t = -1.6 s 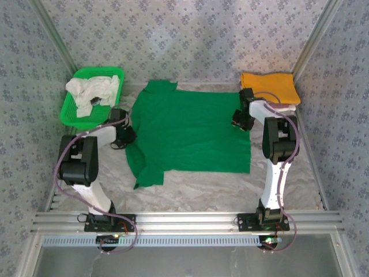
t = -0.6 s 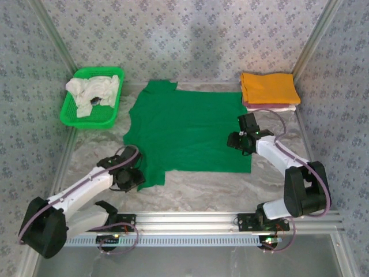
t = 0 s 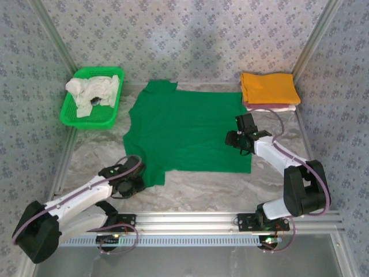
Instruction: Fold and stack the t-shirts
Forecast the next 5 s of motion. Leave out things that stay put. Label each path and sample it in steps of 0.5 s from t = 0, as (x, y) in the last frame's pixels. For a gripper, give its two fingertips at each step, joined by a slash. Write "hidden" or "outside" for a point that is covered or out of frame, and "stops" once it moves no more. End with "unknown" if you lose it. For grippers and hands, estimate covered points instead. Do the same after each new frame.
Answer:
robot's left gripper: (136, 190)/(141, 187) (135, 188)/(140, 184) (136, 187)/(136, 187) (130, 183)/(130, 183) (127, 181)/(127, 181) (126, 182)/(126, 182) (126, 182)/(126, 182) (126, 181)/(126, 181) (124, 170)/(124, 170) (119, 154)/(119, 154) (130, 134)/(130, 134)
robot's right gripper: (229, 140)/(240, 142) (230, 139)/(240, 142) (231, 139)/(242, 143) (240, 155)/(252, 160) (246, 163)/(257, 170) (243, 166)/(253, 172) (246, 171)/(250, 174) (246, 170)/(247, 170) (247, 171)/(248, 171) (249, 162)/(249, 162) (249, 151)/(249, 151)

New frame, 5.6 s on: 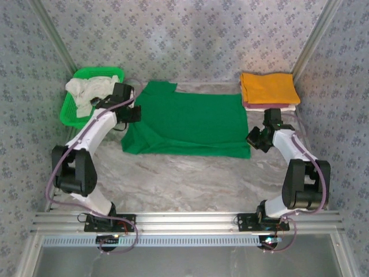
green t-shirt: (186, 123) (187, 122) (187, 122) (186, 125) (185, 129) (184, 134) stops
robot's left gripper: (135, 116)/(135, 116) (138, 108)/(140, 108) (131, 118)/(139, 117) (132, 142)/(137, 141) (130, 157)/(134, 155) (133, 152)/(138, 149) (147, 155)/(154, 152) (154, 154)/(154, 154) (162, 133)/(162, 133) (156, 140)/(164, 139) (148, 156)/(156, 152)
robot's right gripper: (250, 143)/(250, 143) (249, 134)/(251, 136) (240, 130)/(247, 134) (232, 145)/(236, 147) (237, 159)/(240, 160) (236, 155)/(239, 157) (235, 156)/(238, 158) stops

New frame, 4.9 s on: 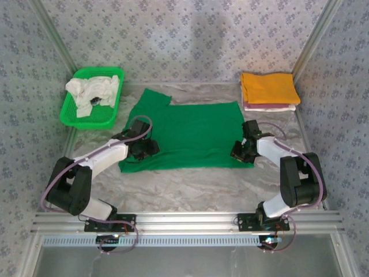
robot's left gripper: (147, 153)/(155, 150) (153, 155)/(154, 154) (159, 141)/(159, 141) (158, 141)/(158, 141) (171, 127)/(171, 127) (161, 130)/(166, 129) (149, 139)/(157, 136) (156, 130)/(156, 130) (147, 139)/(153, 137) (142, 150)/(149, 145) (147, 145)/(147, 145)

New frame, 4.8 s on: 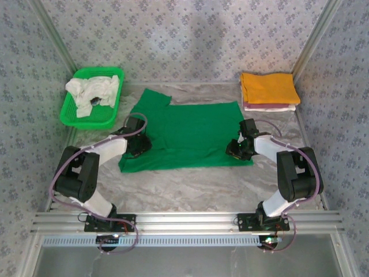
green t-shirt: (184, 134) (184, 134) (184, 135) (184, 135) (186, 144) (186, 148) stops
robot's left gripper: (146, 148)/(148, 147) (149, 138)/(149, 138) (153, 124)/(163, 122) (136, 154)/(144, 150) (133, 162)/(142, 157) (134, 121)/(144, 117) (144, 91)/(153, 89) (146, 99)/(154, 96) (153, 99)/(153, 99) (153, 91)/(153, 91) (152, 95)/(152, 95)
robot's right gripper: (228, 153)/(234, 156) (228, 153)/(234, 156) (228, 153)/(235, 156) (229, 145)/(236, 147) (233, 160)/(240, 163) (235, 127)/(244, 132) (238, 107)/(247, 111) (233, 115)/(242, 119) (239, 113)/(248, 118) (237, 113)/(247, 117) (235, 115)/(241, 117)

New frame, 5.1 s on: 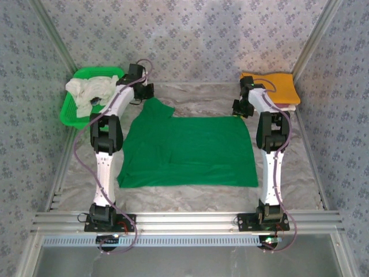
green t-shirt: (186, 149) (186, 149) (187, 149) (189, 152) (189, 150) (190, 148) (190, 150) (191, 155) stops
robot's left gripper: (151, 95)/(151, 95) (150, 96)/(150, 96) (141, 102)/(141, 102) (133, 114)/(133, 114) (132, 120)/(132, 120) (136, 104)/(136, 104) (132, 109)/(132, 109) (131, 132)/(131, 132) (130, 150)/(134, 150) (146, 127)/(154, 128) (155, 140)/(164, 141)
robot's right gripper: (236, 115)/(240, 117) (239, 116)/(239, 116) (243, 110)/(244, 110) (247, 117)/(247, 117) (248, 118)/(248, 118) (244, 106)/(244, 106) (247, 115)/(247, 116) (249, 124)/(249, 124) (251, 135)/(256, 138) (235, 128)/(241, 130) (234, 131)/(240, 133)

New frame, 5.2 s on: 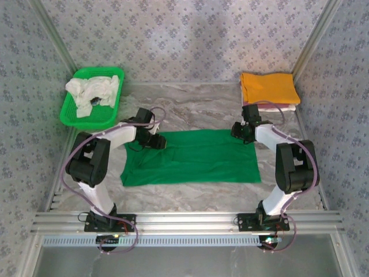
robot's left gripper: (155, 145)/(163, 146) (160, 144)/(160, 144) (162, 155)/(162, 155) (160, 144)/(160, 144) (160, 166)/(168, 172) (133, 144)/(141, 142) (139, 145)/(139, 145) (136, 124)/(136, 124) (135, 155)/(142, 151) (143, 154)/(143, 153) (134, 149)/(140, 146)

